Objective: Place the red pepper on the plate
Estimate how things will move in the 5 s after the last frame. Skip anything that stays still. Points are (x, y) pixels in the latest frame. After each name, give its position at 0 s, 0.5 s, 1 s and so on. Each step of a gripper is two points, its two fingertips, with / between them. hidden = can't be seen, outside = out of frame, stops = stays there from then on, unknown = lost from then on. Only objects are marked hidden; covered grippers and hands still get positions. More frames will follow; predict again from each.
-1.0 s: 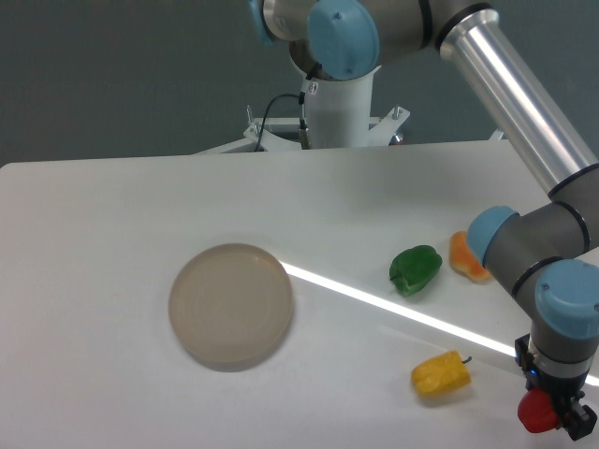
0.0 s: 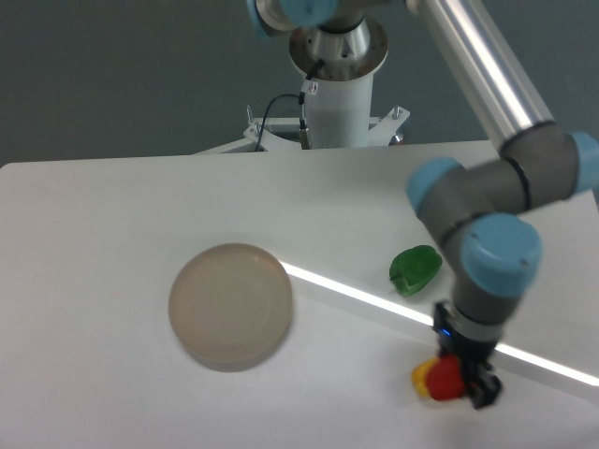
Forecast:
red pepper: (451, 378) (336, 309) (255, 283) (235, 295) (235, 299) stops
gripper: (455, 387)/(442, 363) (339, 313)/(328, 291) (264, 286)/(253, 267) (242, 301)/(232, 285) (242, 309)/(231, 292) (243, 312)/(233, 295) (244, 313)/(234, 295) (244, 311)/(234, 294) (243, 310)/(233, 292) (245, 313)/(230, 287) (247, 317)/(225, 277)

